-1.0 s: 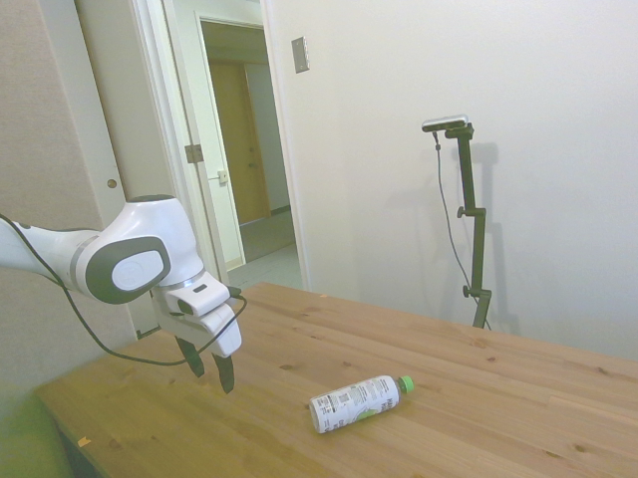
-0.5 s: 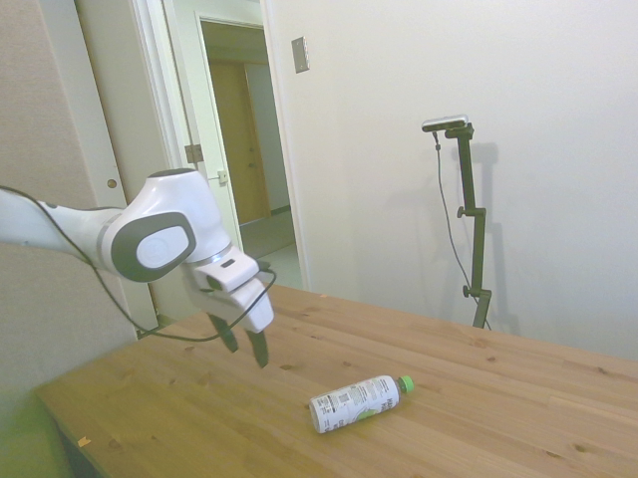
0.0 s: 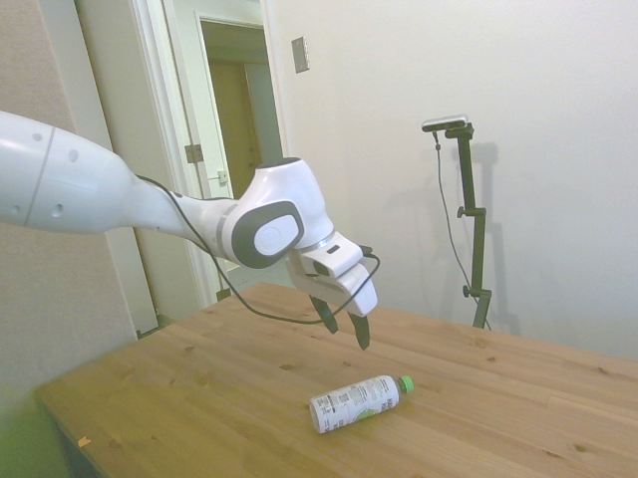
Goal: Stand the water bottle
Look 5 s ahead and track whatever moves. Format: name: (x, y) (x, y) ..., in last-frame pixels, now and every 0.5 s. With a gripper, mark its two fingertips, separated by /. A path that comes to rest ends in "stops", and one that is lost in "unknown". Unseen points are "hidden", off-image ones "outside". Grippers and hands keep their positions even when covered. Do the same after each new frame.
white bottle with green cap: (359, 402) (359, 402) (359, 402) (359, 402) (360, 403) (345, 382) (328, 332) (333, 303) (345, 300) (346, 310) (347, 312)
gripper: (363, 344)/(335, 329) (406, 371)/(379, 353) (417, 398)/(390, 378) (415, 400)/(388, 380) (410, 398)/(393, 385) (392, 369)/(384, 364) (337, 283)/(330, 281) (344, 265)/(338, 265) (350, 271)/(345, 270) (350, 274)/(345, 273) (350, 278)/(345, 276)

